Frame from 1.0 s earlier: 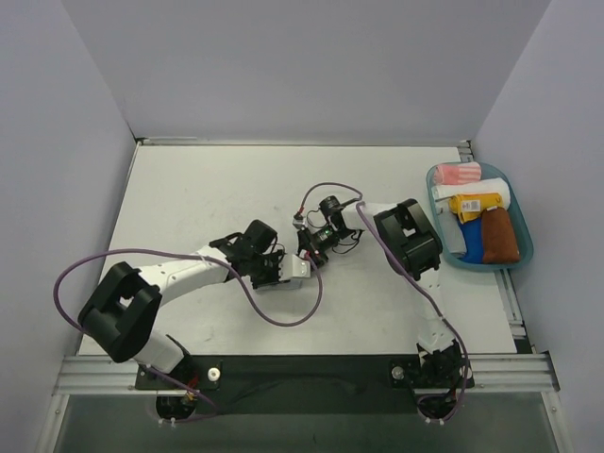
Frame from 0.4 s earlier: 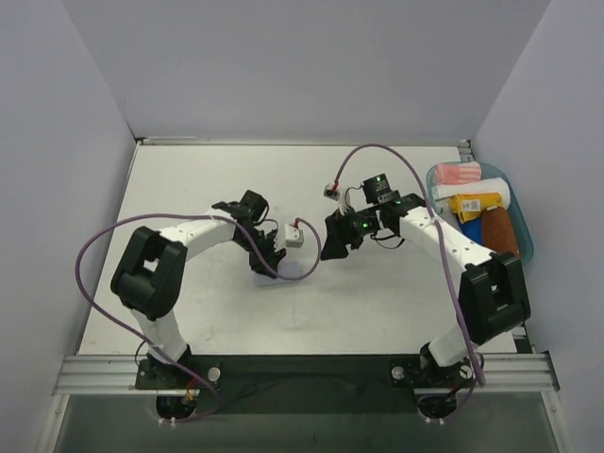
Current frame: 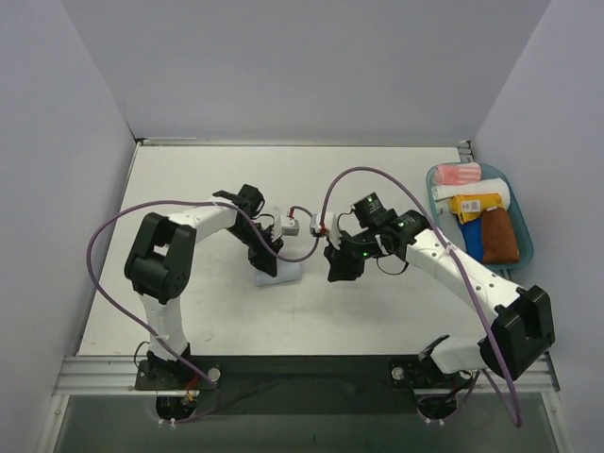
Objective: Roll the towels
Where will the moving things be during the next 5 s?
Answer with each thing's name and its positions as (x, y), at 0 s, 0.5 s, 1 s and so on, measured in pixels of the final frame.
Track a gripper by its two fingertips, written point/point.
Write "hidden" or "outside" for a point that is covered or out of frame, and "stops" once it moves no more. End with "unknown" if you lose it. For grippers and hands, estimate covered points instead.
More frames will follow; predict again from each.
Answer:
light blue rolled towel: (277, 274) (277, 274) (277, 274) (277, 274) (277, 274) (277, 277) (277, 283) (291, 282) (347, 226) (445, 218) (470, 240)
robot's left gripper: (276, 270)/(277, 274) (277, 269)/(277, 272) (277, 269)/(277, 271) (277, 270)/(277, 272) (276, 271)/(277, 272) (276, 272)/(276, 272) (260, 258)/(261, 262) (219, 203)/(231, 218) (225, 185)/(247, 205) (228, 200)/(253, 216) (224, 205)/(249, 222)
robot's right gripper: (328, 280)/(329, 275) (310, 312)/(308, 292) (288, 285)/(289, 262) (287, 279)/(290, 253) (286, 284)/(286, 262) (284, 280)/(284, 269) (284, 287)/(284, 276) (302, 291)/(304, 281) (350, 242)/(358, 237) (443, 224)/(454, 223) (468, 249)/(478, 251)

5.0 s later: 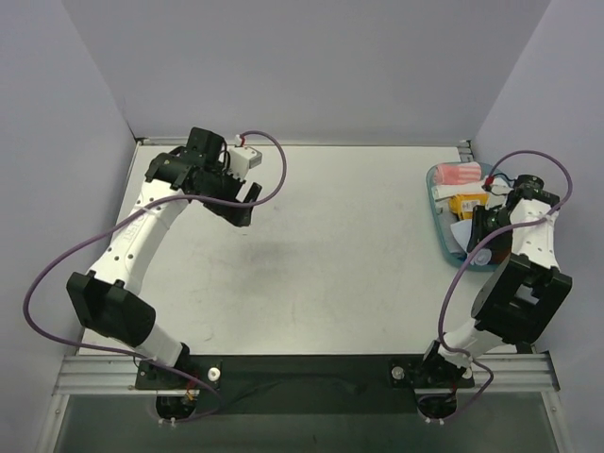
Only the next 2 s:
robot's left gripper: (224, 206)/(249, 222) (228, 206)/(252, 223) (228, 206)/(252, 223) (228, 206)/(252, 222) (198, 205)/(223, 212)
robot's right gripper: (469, 250)/(480, 252) (464, 252)/(475, 254) (455, 250)/(478, 255) (458, 240)/(493, 246) (418, 221)/(453, 214)

